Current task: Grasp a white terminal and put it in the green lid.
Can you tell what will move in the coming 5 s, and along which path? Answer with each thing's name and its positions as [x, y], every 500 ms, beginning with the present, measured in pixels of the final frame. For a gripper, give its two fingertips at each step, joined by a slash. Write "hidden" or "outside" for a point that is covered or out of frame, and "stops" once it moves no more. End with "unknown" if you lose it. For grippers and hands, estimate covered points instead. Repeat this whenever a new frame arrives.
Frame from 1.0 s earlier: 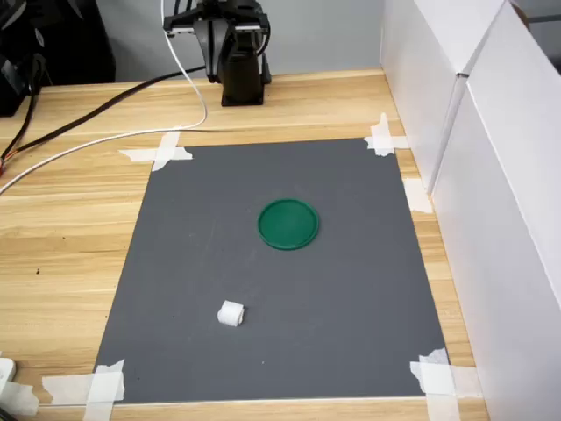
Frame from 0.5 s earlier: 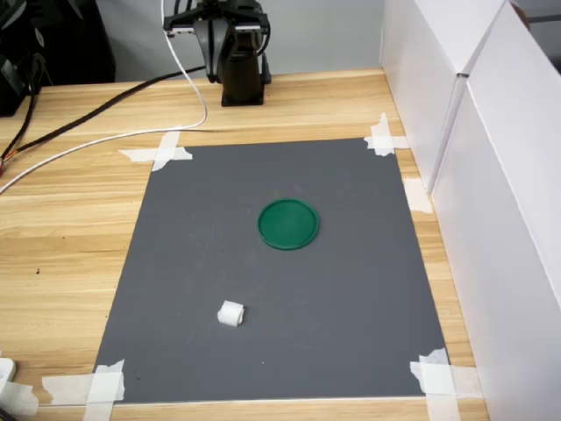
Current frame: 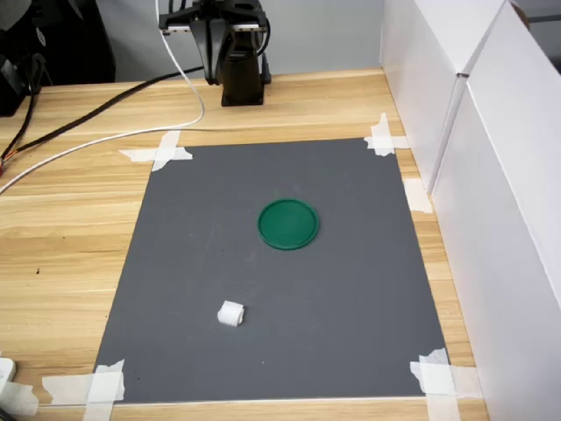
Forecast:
gripper: [213, 90]/[213, 90] [191, 106]/[191, 106] [200, 160]/[200, 160] [205, 206]/[191, 214] [244, 209]/[206, 233] [235, 228]/[182, 262] [237, 249]/[192, 289] [248, 270]/[209, 313] [246, 280]/[208, 321] [246, 293]/[207, 333] [246, 294]/[212, 331]

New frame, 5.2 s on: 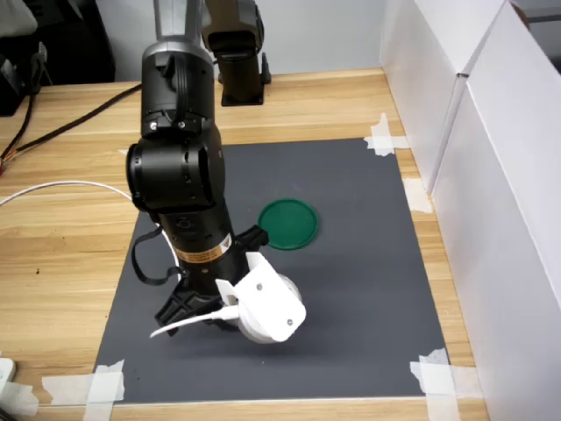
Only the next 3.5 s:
white terminal: [232, 314] [239, 280] [266, 213] [279, 199] [276, 221] stops
gripper: [242, 300]/[217, 325] [237, 284]/[218, 302] [270, 198]/[255, 216] [274, 188]/[263, 202] [282, 197]/[266, 221] [287, 199]/[267, 222] [229, 115]/[228, 115] [191, 33]/[190, 33]

